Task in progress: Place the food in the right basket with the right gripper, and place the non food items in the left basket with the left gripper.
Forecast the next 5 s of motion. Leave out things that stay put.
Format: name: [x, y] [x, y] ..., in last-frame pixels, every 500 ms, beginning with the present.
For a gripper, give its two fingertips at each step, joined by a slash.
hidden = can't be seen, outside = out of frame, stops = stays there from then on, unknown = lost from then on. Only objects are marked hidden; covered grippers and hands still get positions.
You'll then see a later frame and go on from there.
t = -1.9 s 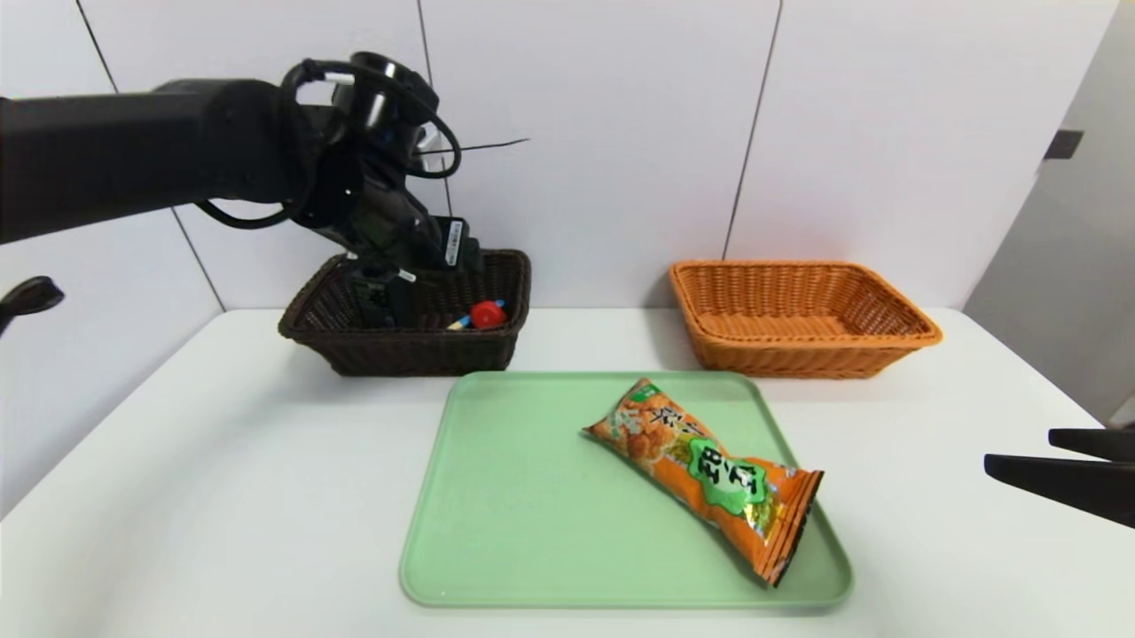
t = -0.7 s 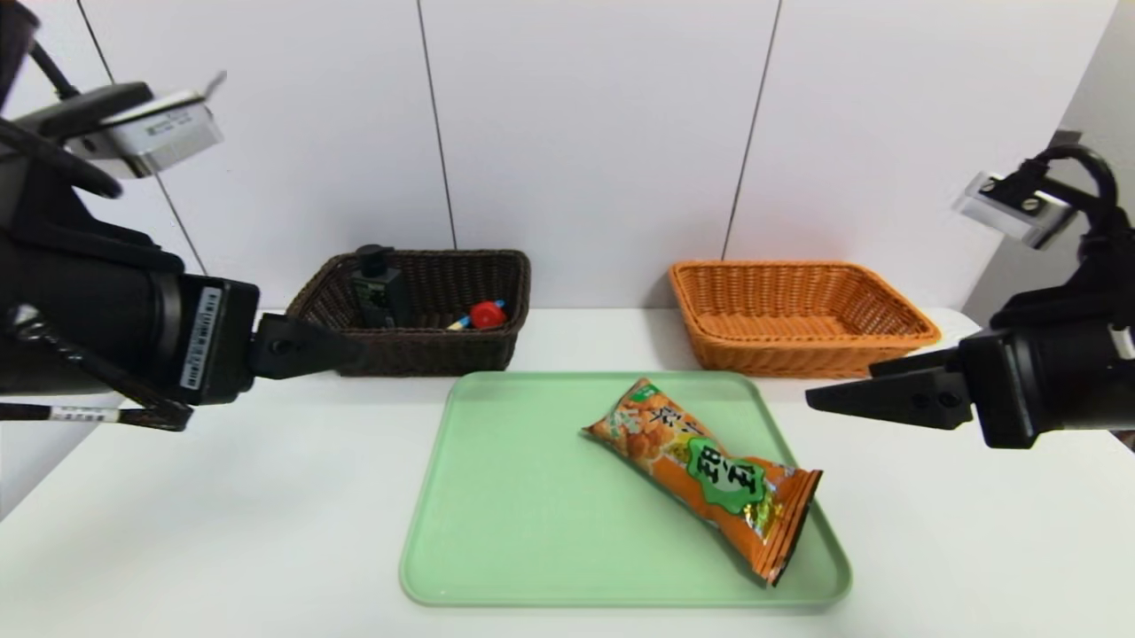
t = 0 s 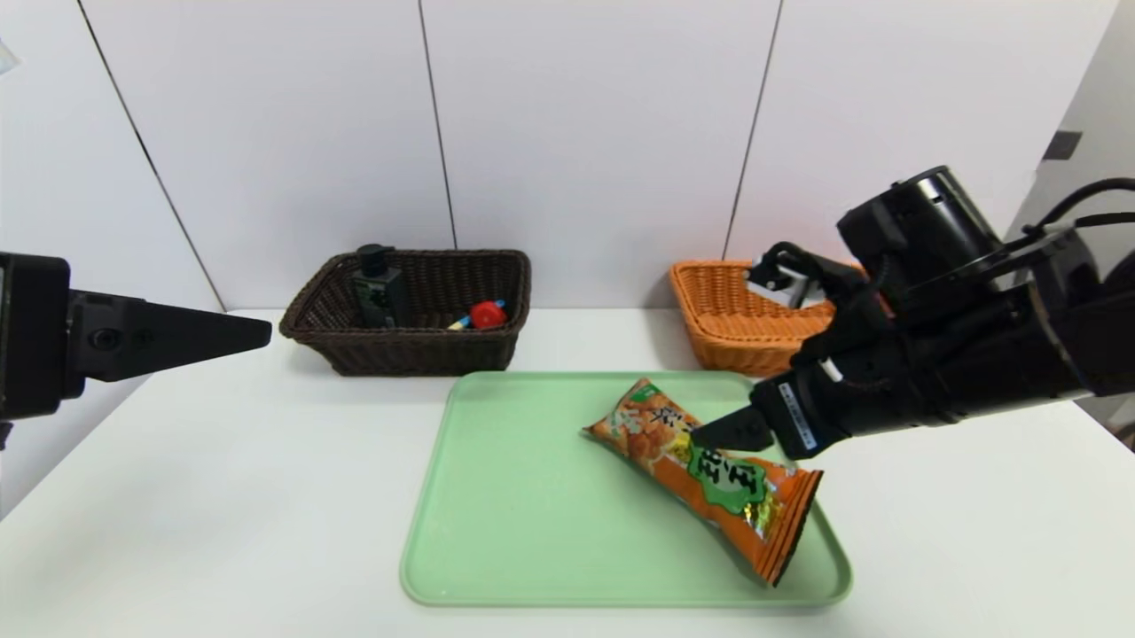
orange snack bag: [709, 473] [709, 473] [711, 473] [713, 473] [714, 468] [711, 431] [708, 394] [735, 321] [815, 244] [871, 200] [849, 198]
robot's left gripper: [141, 308]/[261, 326] [142, 318]/[261, 338] [147, 318]/[267, 338] [150, 320]/[269, 340] [148, 319]/[267, 339] [151, 313]/[270, 331] [154, 312]/[273, 330] [171, 304]/[290, 321] [181, 299]/[300, 317] stops
robot's right gripper: [700, 441]/[768, 402] [657, 448]/[721, 407] [651, 469]/[711, 424] [659, 471]/[692, 445] [666, 464]/[685, 449] [671, 430]/[685, 420] [670, 393]/[685, 383] [702, 296]/[719, 291] [794, 234]/[811, 229] [840, 204]/[852, 190] [824, 210]/[829, 193]

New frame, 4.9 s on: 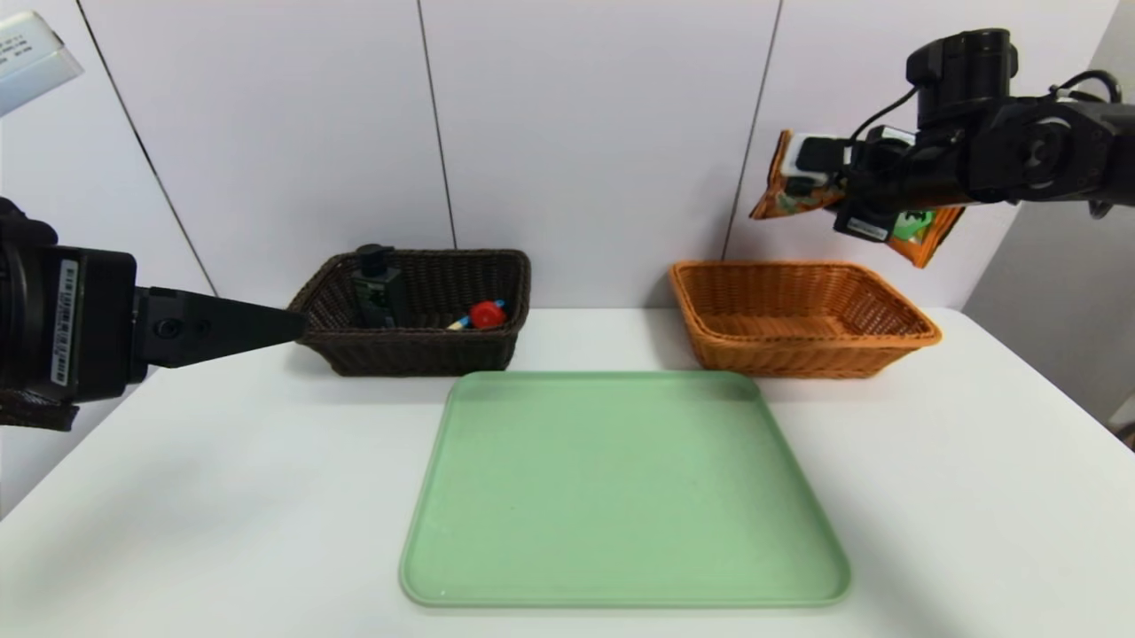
orange snack bag: [857, 191] [802, 243] [789, 272] [765, 307] stops
robot's left gripper: [181, 301]/[299, 318] [182, 297]/[300, 313] [183, 297]/[301, 313] [183, 296]/[301, 312] [189, 279]/[308, 289] [179, 270]/[298, 274] [109, 256]/[235, 251] outside/[134, 373] outside/[4, 510] outside outside
robot's right gripper: [831, 206]/[836, 189] [780, 255]/[782, 239] [772, 277]/[774, 257] [771, 298]/[776, 247] [802, 264]/[824, 198] [904, 204]/[976, 137] [1131, 184]/outside outside outside outside outside

